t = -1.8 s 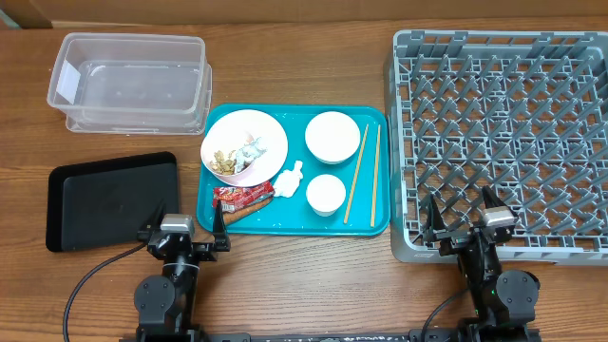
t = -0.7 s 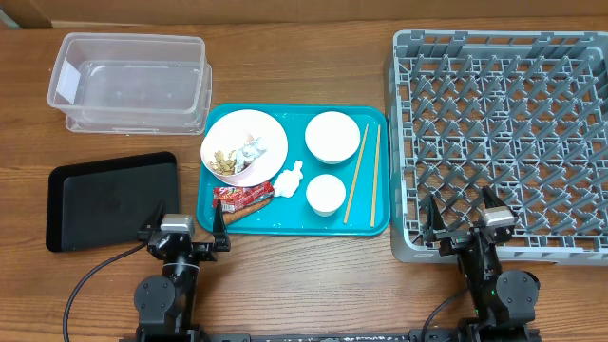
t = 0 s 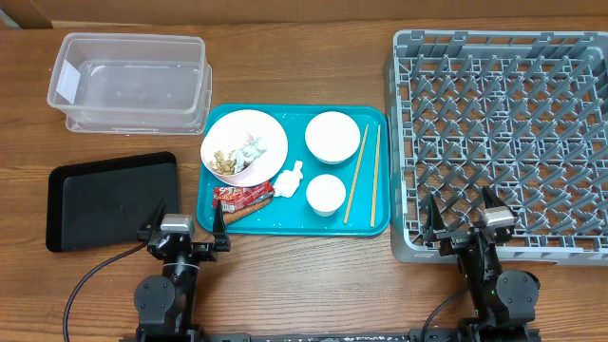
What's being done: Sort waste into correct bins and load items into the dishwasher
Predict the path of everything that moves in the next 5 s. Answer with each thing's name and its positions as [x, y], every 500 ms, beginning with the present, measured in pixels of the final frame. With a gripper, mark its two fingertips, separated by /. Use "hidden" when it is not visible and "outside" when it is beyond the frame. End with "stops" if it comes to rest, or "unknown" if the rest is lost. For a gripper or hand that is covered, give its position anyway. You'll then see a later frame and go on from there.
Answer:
crumpled paper ball: [250, 151] [250, 151] [250, 151] [250, 151] [250, 151] hidden hidden hidden hidden hidden [164, 95]
robot's left gripper: [167, 201]/[218, 202] [166, 204]/[217, 204] [153, 203]/[208, 201] [166, 196]/[220, 197] [184, 130]/[233, 128] [238, 140]/[273, 142] [253, 142]/[253, 142] [175, 47]/[175, 47] [147, 54]/[170, 49] [234, 154]/[261, 153] [249, 184]/[281, 190]
robot's right gripper: [431, 196]/[483, 187] [433, 197]/[483, 193] [451, 190]/[506, 189] [445, 191]/[499, 195] stops

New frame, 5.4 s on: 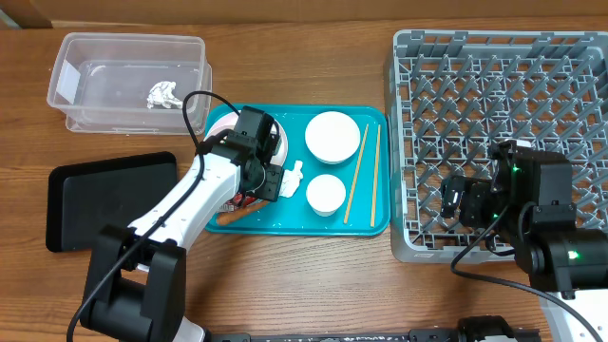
red snack wrapper: [242, 197] [240, 209] [237, 222] [246, 220] [246, 220] [267, 218] [258, 173] [207, 102] [169, 86] [160, 100] [160, 100]
robot's left gripper: [252, 183]/[276, 188] [254, 187]/[274, 191] [265, 190]/[265, 190] [253, 151]/[261, 153] [248, 199]/[267, 202] [260, 199]/[260, 199] [258, 152]/[258, 152] [179, 64]/[180, 64] [142, 74]/[152, 71] [187, 90]/[207, 85] [288, 166]/[306, 168]

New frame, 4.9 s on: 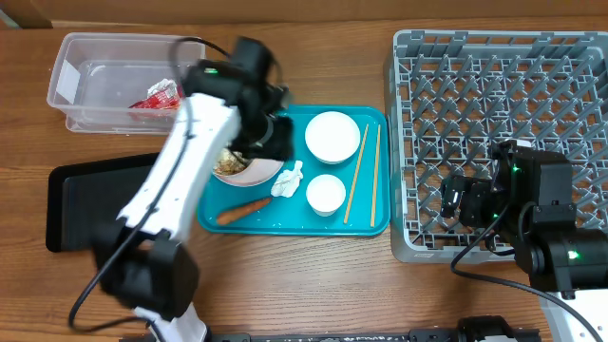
white cup: [326, 194] [326, 194] [312, 183] [340, 157] [369, 130] [387, 134] [384, 133] [384, 134] [476, 123] [589, 186] [596, 196]
robot's left gripper: [275, 156]/[294, 157] [306, 189]/[321, 192] [294, 185]/[295, 185] [317, 116]/[317, 116] [350, 129]/[350, 129] [369, 143]/[369, 143] [368, 142]/[368, 142] [350, 154]/[359, 147] [228, 135]/[249, 129] [204, 128]/[227, 123] [204, 128]/[226, 123]
robot's right gripper: [443, 186]/[497, 192] [443, 187]/[497, 193] [469, 174]/[525, 190] [391, 151]/[419, 136] [385, 154]/[396, 122] [385, 154]/[395, 122] [387, 149]/[392, 128] [387, 145]/[396, 130] [478, 127]/[508, 134] [598, 171]/outside outside

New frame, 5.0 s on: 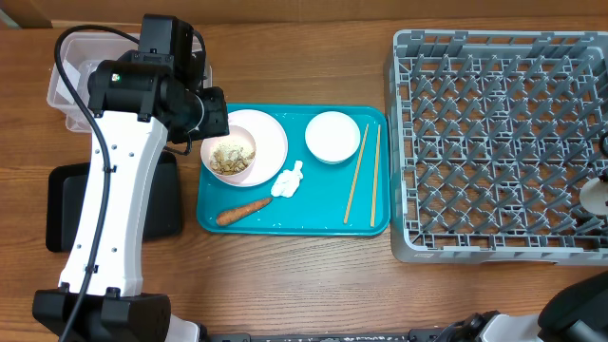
robot's right gripper: outside [598, 177]/outside [567, 121]/[590, 151] [364, 114]/[397, 110] [343, 132]/[372, 128] [358, 138]/[360, 138] [361, 140]/[362, 140] [536, 41]/[536, 41] outside outside outside

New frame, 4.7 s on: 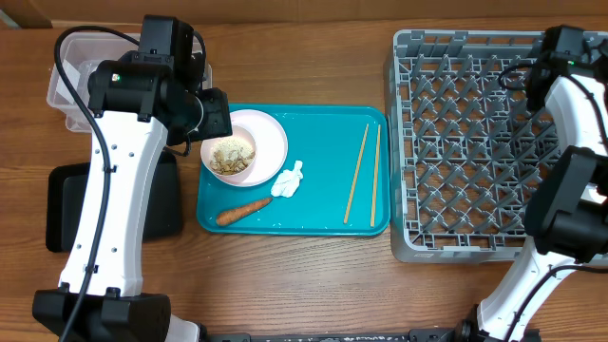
white bowl: hidden [602, 97] [568, 98] hidden [563, 99] stops
wooden chopstick: [356, 174] [356, 174] [356, 174] [356, 174] [356, 174] [356, 174] [356, 174] [372, 159] [392, 141] [414, 153] [417, 163]
robot's left gripper: [198, 130]/[228, 124] [198, 130]/[229, 124] [198, 130]/[229, 124] [195, 131]/[232, 123] [192, 137]/[233, 128] [187, 140]/[229, 132] stops
robot's right gripper: outside outside [547, 96]/[569, 102] [501, 77]/[544, 89] [368, 136]/[405, 136] [334, 175]/[369, 176] [343, 186]/[362, 187] [350, 193]/[351, 193] [369, 160]/[369, 160] [423, 165]/[423, 165] [414, 157]/[429, 156]

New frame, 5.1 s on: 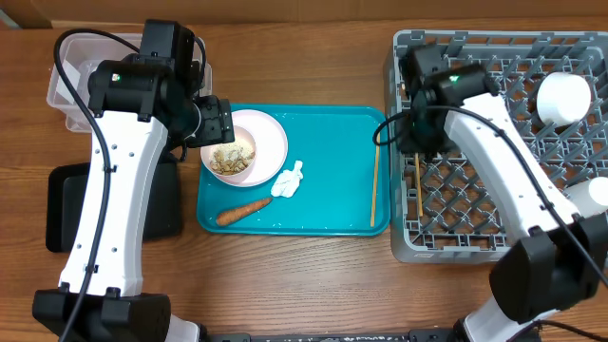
wooden chopstick: [375, 176] [375, 176] [375, 176] [371, 175] [364, 176] [372, 170] [414, 140] [416, 153] [417, 163] stops
robot's left gripper: [186, 141]/[228, 132] [186, 141]/[228, 132] [185, 141]/[229, 132] [185, 141]/[229, 132] [185, 141]/[229, 132] [185, 141]/[229, 132] [185, 140]/[229, 132] [185, 140]/[229, 132] [201, 128]/[245, 122] [260, 151]/[299, 154] [272, 184]/[306, 190]
robot's right gripper: [406, 142]/[423, 141] [350, 155]/[371, 154] [361, 184]/[381, 184] [363, 189]/[377, 189] [362, 189]/[364, 189] [362, 177]/[362, 177] [427, 141]/[427, 141] [419, 162]/[426, 161] [435, 139]/[466, 141] [474, 140]/[507, 149] [474, 139]/[506, 149]

